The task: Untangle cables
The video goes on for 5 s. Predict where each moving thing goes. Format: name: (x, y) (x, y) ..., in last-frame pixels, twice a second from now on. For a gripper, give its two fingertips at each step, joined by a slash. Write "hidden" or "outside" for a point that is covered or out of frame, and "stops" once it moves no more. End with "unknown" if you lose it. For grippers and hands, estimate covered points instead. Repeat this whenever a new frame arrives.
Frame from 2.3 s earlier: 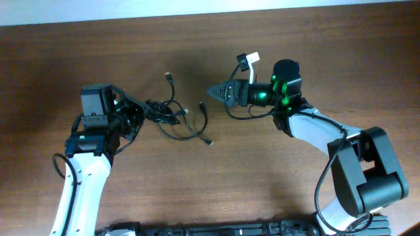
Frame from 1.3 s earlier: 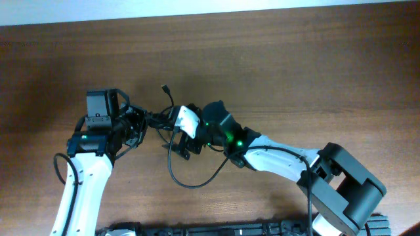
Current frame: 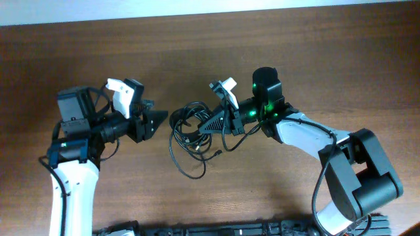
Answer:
black cable: (190, 135) (191, 136) (191, 136) (185, 132) (177, 127) (188, 124) (198, 111) (202, 95) (188, 95) (166, 94) (188, 98)
black cable: (192, 130) (193, 130) (194, 129) (186, 123) (175, 112) (190, 108) (201, 102) (202, 94) (186, 89) (165, 85) (189, 89)
thin black cable: (193, 132) (194, 132) (195, 131) (187, 125) (177, 115) (192, 110) (203, 103) (204, 96) (188, 90) (167, 83) (192, 89)
robot's left gripper: (155, 103)/(168, 113) (176, 116)/(183, 123) (177, 119)/(183, 124) (176, 116)/(177, 116) (160, 110)/(161, 110) (184, 108)/(185, 109) (182, 106)/(183, 106) (178, 102)/(179, 102) (148, 90)/(149, 90) (155, 85)/(155, 85) (179, 88)/(179, 88)
robot's right gripper: (200, 129)/(200, 129) (201, 131)/(200, 131) (200, 130)/(200, 130) (201, 130)/(198, 124) (190, 114)/(192, 107) (181, 101)/(186, 99) (211, 87)/(211, 87) (236, 88)/(236, 88) (248, 82)/(248, 81) (240, 77)/(239, 75) (193, 94)/(200, 95)

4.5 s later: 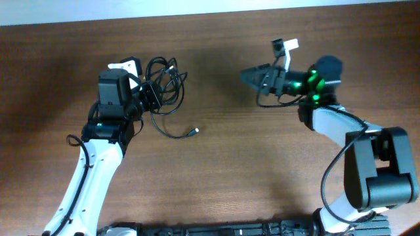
black cable: (166, 94) (188, 98) (205, 105) (216, 88) (204, 84) (202, 95) (211, 103) (210, 101) (210, 101) (209, 96) (243, 89)
black cable: (165, 85) (189, 89) (210, 96) (218, 85) (205, 82) (203, 93) (211, 103) (210, 102) (210, 102) (209, 97) (243, 90)
thin black cable: (167, 83) (192, 89) (212, 96) (225, 82) (209, 79) (205, 92) (213, 104) (213, 103) (213, 103) (211, 97) (242, 92)
robot's left gripper: (155, 85)/(155, 85) (179, 88)/(179, 88) (202, 96)/(202, 96) (187, 101)/(187, 101) (177, 88)/(177, 88) (194, 82)/(194, 82) (149, 100)/(179, 91) (150, 102)/(180, 92) (155, 99)/(182, 87) (188, 113)/(191, 110) (172, 117)/(172, 117)
robot's right gripper: (240, 77)/(239, 75) (193, 94)/(200, 95) (203, 88)/(203, 88) (238, 65)/(238, 65) (261, 81)/(261, 82) (233, 87)/(238, 89) (228, 99)/(243, 110) (237, 83)/(246, 91) (217, 90)/(225, 93) (213, 85)/(213, 85) (260, 59)/(260, 59)

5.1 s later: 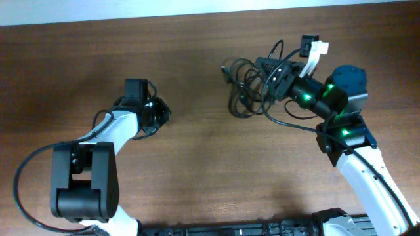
black cable: (249, 88) (240, 94) (234, 97) (234, 97) (207, 106) (182, 138) (182, 138) (183, 137) (183, 135) (185, 129) (185, 125)
black cable: (249, 89) (240, 96) (234, 98) (234, 98) (207, 108) (184, 139) stops
thin black cable: (248, 90) (241, 96) (236, 100) (236, 100) (210, 109) (185, 143) stops
robot's left gripper: (168, 116)/(168, 116) (134, 97)/(151, 87) (132, 108)/(156, 93) (144, 107)/(170, 94) (146, 107)/(173, 96) (133, 118)/(159, 103) (151, 116)/(168, 108) (165, 132)/(184, 125) (168, 111)/(184, 116) (178, 104)/(183, 105) (178, 93)/(178, 93)
robot's right gripper: (256, 62)/(256, 62) (177, 128)/(198, 117) (255, 90)/(275, 96) (250, 95)/(262, 97) (208, 112)/(208, 112) (213, 111)/(231, 106) (218, 114)/(238, 111) (218, 115)/(240, 112) (219, 115)/(240, 112) (219, 115)/(240, 112) (214, 121)/(235, 116)

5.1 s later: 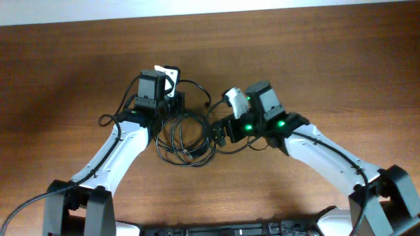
black cable: (185, 124) (183, 120) (174, 112) (166, 114) (171, 130) (170, 135) (173, 140) (179, 134) (180, 116) (179, 106) (132, 92)
black cable: (186, 140) (186, 138) (225, 114) (218, 107) (219, 109) (219, 109) (219, 110) (221, 117) (219, 118) (216, 117) (248, 116)
thin black cable: (187, 143) (188, 142) (227, 126) (232, 119) (234, 123) (234, 123) (235, 124) (236, 128) (233, 131) (232, 132) (274, 122)
robot's left gripper: (178, 95)/(178, 95) (173, 91)/(173, 91) (118, 93)/(118, 93) (99, 96)/(99, 96) (110, 116)/(136, 101) (150, 123)/(166, 99) (201, 150)/(206, 133) (197, 139)/(197, 139) (185, 124)/(185, 124) (184, 120)/(184, 120) (117, 87)/(117, 87)
robot's right gripper: (204, 132)/(224, 121) (201, 121)/(202, 120) (273, 98)/(273, 98) (275, 98)/(284, 101) (265, 100)/(281, 104) (261, 101)/(284, 106) (261, 102)/(284, 108) (255, 101)/(276, 107) (226, 103)/(244, 110) (207, 118)/(210, 117) (293, 111)/(293, 111)

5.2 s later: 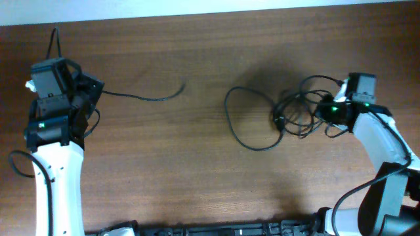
black cable: (102, 84) (95, 88) (86, 88) (44, 75) (18, 61) (27, 70) (39, 78) (47, 82) (48, 73) (51, 64) (50, 74)
thin black cable: (302, 115) (302, 111) (306, 123) stops
robot's left gripper: (92, 84)/(92, 84) (86, 86)/(86, 86) (76, 91)/(76, 91) (14, 54)/(14, 54) (37, 69)/(37, 69) (34, 88)/(61, 73) (13, 111)/(38, 91) (21, 99)/(42, 98) (11, 88)/(11, 88) (11, 61)/(11, 61) outside
robot's right gripper: (319, 111)/(319, 111) (307, 79)/(325, 90) (242, 99)/(267, 98) stops

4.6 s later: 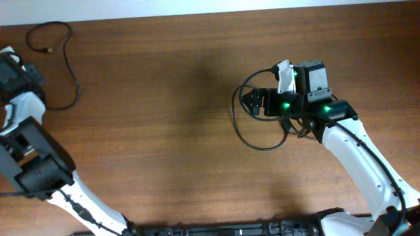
black cable: (56, 66) (48, 76) (52, 80) (65, 76) (65, 76) (65, 76) (65, 76) (65, 76) (65, 76) hidden (65, 76)
black cable: (269, 119) (269, 119) (269, 119) (269, 119) (269, 119) (269, 119) (269, 119) (258, 116) (204, 93) (124, 86) (61, 147)
thin black cable: (306, 123) (306, 123) (306, 123) (306, 123) (306, 122) (307, 120) (308, 119) (306, 115) (304, 110) stops
robot's left gripper: (19, 72)/(20, 72) outside (45, 75)/(55, 67) outside/(22, 44) (87, 77)/(115, 66) (186, 79)/(213, 84) (235, 101)/(258, 112) (239, 105)/(239, 105) (169, 52)/(169, 52) (73, 33)/(73, 33) outside
robot's right gripper: (243, 99)/(269, 98) (243, 99)/(268, 98) (243, 99)/(269, 98) (243, 99)/(269, 98) (243, 98)/(268, 97) (300, 101)/(329, 113) (295, 113)/(316, 125) (296, 113)/(315, 124) (310, 113)/(310, 113) (309, 117)/(309, 117) (309, 117)/(310, 118)

